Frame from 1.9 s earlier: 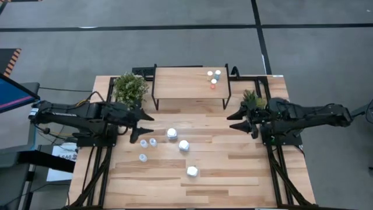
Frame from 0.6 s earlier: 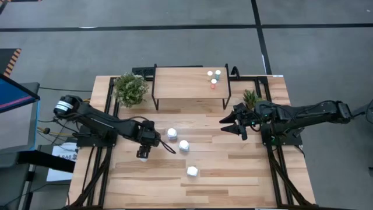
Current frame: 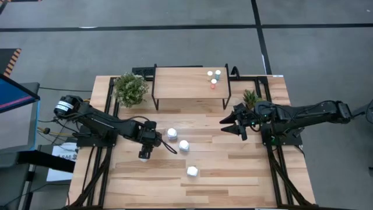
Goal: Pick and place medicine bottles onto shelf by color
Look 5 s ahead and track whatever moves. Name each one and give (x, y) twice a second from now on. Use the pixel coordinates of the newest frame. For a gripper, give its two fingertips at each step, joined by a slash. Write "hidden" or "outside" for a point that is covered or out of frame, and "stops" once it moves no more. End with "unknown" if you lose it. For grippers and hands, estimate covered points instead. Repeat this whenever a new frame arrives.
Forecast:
small pale blue bottle: hidden hidden (167, 106) hidden hidden hidden hidden hidden hidden (163, 79) (163, 79)
robot's left gripper: (155, 140)/(154, 147) (154, 139)/(154, 143) (165, 102)/(167, 106) (164, 76)/(166, 79) (165, 75)/(167, 78) (164, 76)/(165, 80) (163, 74)/(165, 81) (171, 71)/(172, 79) (168, 96)/(168, 103) (145, 117)/(144, 126) (140, 129)/(140, 137)

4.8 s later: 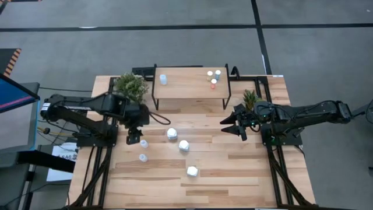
robot's left gripper: (142, 127)/(142, 135) (139, 128)/(141, 136) (135, 133)/(141, 138) (139, 137)/(147, 143) (141, 140)/(149, 146) (141, 142)/(149, 147) (143, 143)/(147, 146) (149, 139)/(153, 141) (157, 107)/(160, 109) (163, 93)/(166, 95) (158, 86)/(161, 88)

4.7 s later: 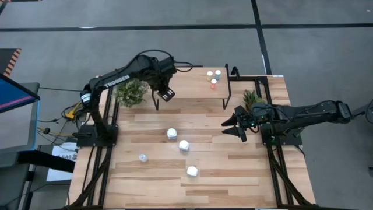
robot's left gripper: (161, 90)/(164, 93) (157, 84)/(160, 87) (158, 85)/(161, 88) (158, 86)/(161, 89) (158, 84)/(162, 88) (157, 82)/(162, 86) (162, 84)/(166, 89) (156, 116)/(158, 124) (142, 146)/(145, 155) (139, 150)/(141, 161) (139, 152)/(140, 163)

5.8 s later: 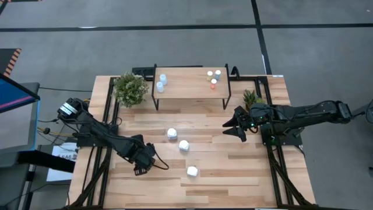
robot's left gripper: (143, 151)/(145, 162) (144, 151)/(145, 162) (144, 154)/(144, 160) (144, 156)/(145, 161) (152, 129)/(154, 132) (160, 99)/(163, 102) (168, 86)/(170, 89) (171, 82)/(173, 85) (170, 81)/(172, 84) (169, 79)/(171, 82) (166, 80)/(169, 85)

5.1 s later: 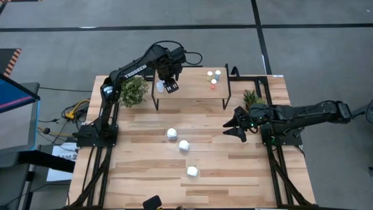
large white medicine bottle: (192, 172) (192, 172) (192, 172) (192, 172) (192, 172) (192, 172) (192, 172) (192, 172) (193, 160) (194, 155) (194, 155)
robot's left gripper: (166, 80)/(169, 85) (167, 77)/(170, 83) (173, 81)/(176, 88) (180, 110)/(180, 119) (174, 140)/(172, 149) (177, 163)/(175, 173) (189, 189)/(189, 191) (198, 186)/(198, 186) (195, 169)/(195, 169) (196, 164)/(196, 164) (196, 163)/(196, 163)

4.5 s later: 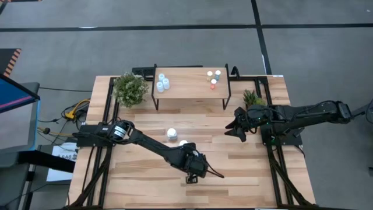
large white medicine bottle: (194, 155) (194, 155) (197, 152) (198, 142) (199, 131) stops
robot's left gripper: (196, 164)/(196, 164) (196, 163)/(196, 163) (198, 159)/(198, 159) (199, 148)/(199, 148) (200, 139)/(200, 139) (202, 147)/(202, 147) (180, 165)/(180, 165) (177, 158)/(177, 158) (185, 147)/(185, 147) (188, 141)/(188, 141) (197, 151)/(197, 151)

